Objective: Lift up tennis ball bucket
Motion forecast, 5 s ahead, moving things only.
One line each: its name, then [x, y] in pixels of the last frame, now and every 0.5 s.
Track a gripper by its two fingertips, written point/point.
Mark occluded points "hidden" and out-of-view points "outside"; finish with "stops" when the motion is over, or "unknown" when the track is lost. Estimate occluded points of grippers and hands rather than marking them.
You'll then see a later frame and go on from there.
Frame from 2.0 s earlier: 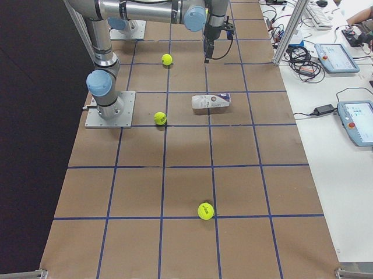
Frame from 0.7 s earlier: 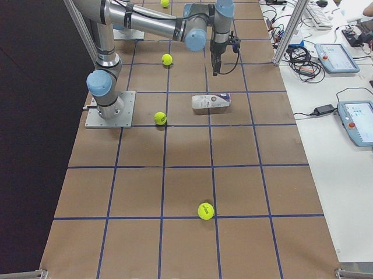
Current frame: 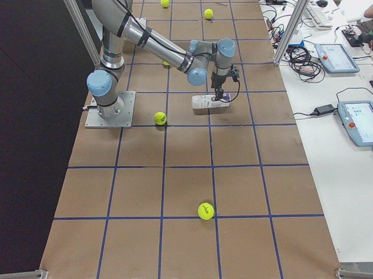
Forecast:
white tennis ball can: [211, 101] [212, 101] [213, 100] [217, 92] [227, 70] [230, 60] [229, 58] [228, 60] stops
robot's right gripper: [213, 88]/[216, 100] [211, 93]/[215, 105] [212, 97]/[215, 106] [218, 91]/[222, 100] [225, 65]/[234, 70] [225, 54]/[236, 54] [224, 51]/[234, 49] [222, 55]/[232, 52] [218, 58]/[230, 55] [222, 53]/[235, 50] [226, 52]/[239, 57]

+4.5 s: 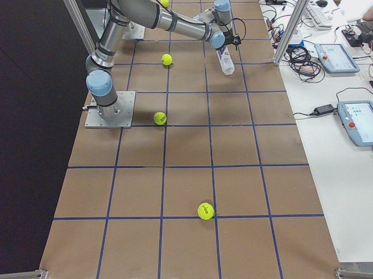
white tennis ball can: [226, 60] [226, 60] [226, 60] [226, 60] [226, 60] [226, 60] [227, 60] [228, 60] [229, 55] [230, 43] [230, 40]
robot's left gripper: outside outside outside [212, 4]/[213, 10] [222, 27]/[224, 32] [220, 40]/[223, 42] [220, 46]/[224, 47] [222, 50]/[225, 49] [226, 44]/[227, 43] [230, 30]/[230, 30] [233, 23]/[233, 23]
robot's right gripper: [222, 53]/[235, 50] [226, 52]/[239, 57] [217, 47]/[221, 59] [213, 42]/[215, 53] [210, 43]/[211, 54] stops

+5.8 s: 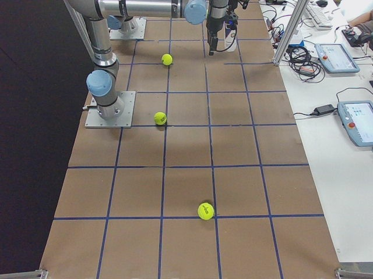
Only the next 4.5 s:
robot's left gripper: [229, 26]/[229, 27] [225, 27]/[225, 29] [226, 17]/[223, 25] outside outside stops

